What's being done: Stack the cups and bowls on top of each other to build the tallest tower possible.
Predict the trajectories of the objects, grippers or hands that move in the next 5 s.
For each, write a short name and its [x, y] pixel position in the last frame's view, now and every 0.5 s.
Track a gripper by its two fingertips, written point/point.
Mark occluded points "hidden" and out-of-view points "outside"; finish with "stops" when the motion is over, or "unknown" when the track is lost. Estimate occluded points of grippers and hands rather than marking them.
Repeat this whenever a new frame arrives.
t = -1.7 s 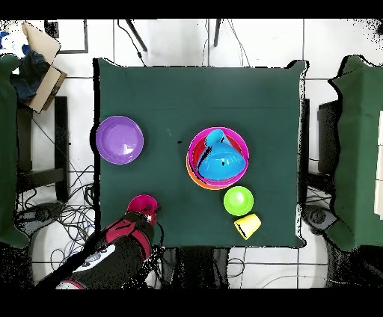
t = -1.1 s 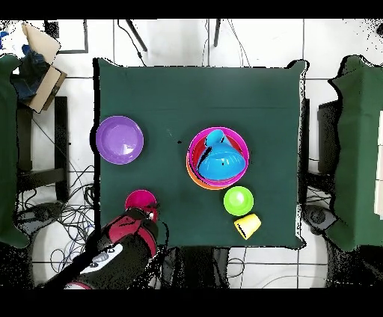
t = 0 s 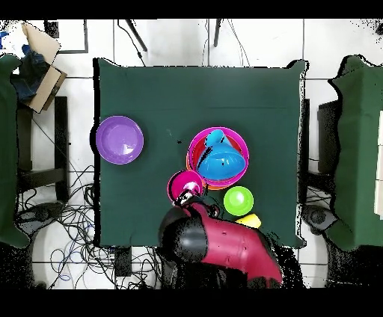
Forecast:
small pink bowl: [186, 187] [193, 176] [199, 160] [206, 141] [218, 136] [214, 138] [205, 140] [205, 110] [226, 106] [224, 119] [218, 116]
gripper: [201, 195]/[201, 195] [211, 184]/[211, 184] [216, 160]/[216, 160] [225, 144]/[225, 144] [241, 137]/[241, 137] [230, 139]/[230, 139] [221, 147]/[222, 147] [215, 148]/[228, 149] [214, 148]/[227, 149] [207, 147]/[221, 148] [198, 147]/[212, 147]

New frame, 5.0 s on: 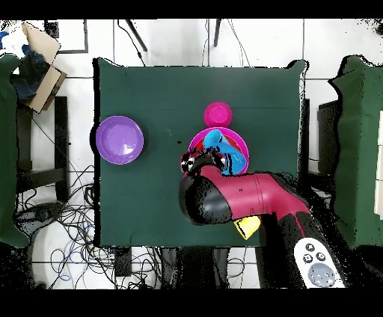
gripper: [197, 147]/[210, 147] [191, 148]/[204, 147] [183, 150]/[196, 149] [151, 150]/[164, 148] [152, 144]/[165, 143] [163, 146]/[175, 145] [168, 148]/[179, 147] [170, 146]/[182, 145] [170, 141]/[182, 140] [166, 135]/[179, 135] [144, 134]/[156, 134]

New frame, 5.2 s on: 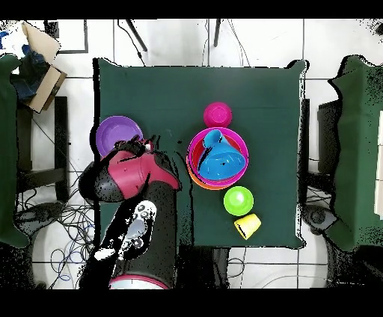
gripper: [140, 135]/[152, 135] [152, 137]/[164, 137] [159, 138]/[170, 138] [163, 135]/[176, 136] [182, 132]/[196, 136] [201, 126]/[214, 132] [194, 122]/[207, 126] [186, 123]/[199, 126] [186, 126]/[199, 128] [188, 124]/[201, 126] [184, 125]/[198, 127]

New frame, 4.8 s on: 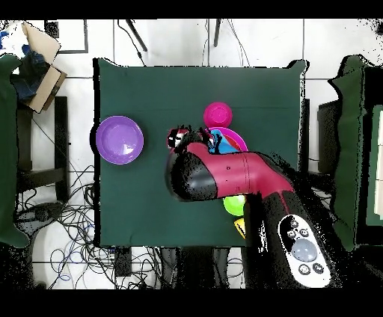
gripper: [186, 124]/[199, 127] [186, 127]/[200, 129] [202, 135]/[215, 138] [210, 145]/[223, 147] [196, 145]/[209, 145] [187, 148]/[200, 148] [192, 146]/[205, 146] [203, 145]/[217, 146] [198, 145]/[212, 145] [200, 151]/[213, 151] [216, 163]/[229, 163]

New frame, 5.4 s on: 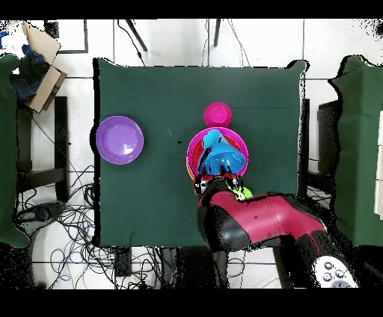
gripper: [206, 166]/[219, 165] [191, 168]/[203, 166] [194, 161]/[207, 161] [197, 150]/[210, 152] [197, 132]/[211, 134] [193, 119]/[208, 120] [159, 121]/[173, 119] [128, 133]/[141, 130] [131, 135]/[144, 133] [149, 136]/[160, 135] [158, 146]/[169, 144]

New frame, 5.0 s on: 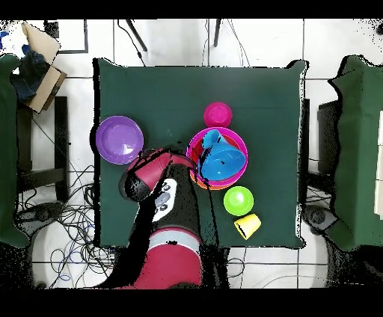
gripper: [158, 146]/[169, 144] [151, 149]/[162, 149] [147, 150]/[158, 150] [151, 146]/[161, 146] [144, 144]/[155, 145] [132, 136]/[144, 138] [138, 133]/[150, 136] [136, 136]/[148, 137] [102, 136]/[114, 136] [86, 130]/[98, 128] [116, 128]/[128, 127]

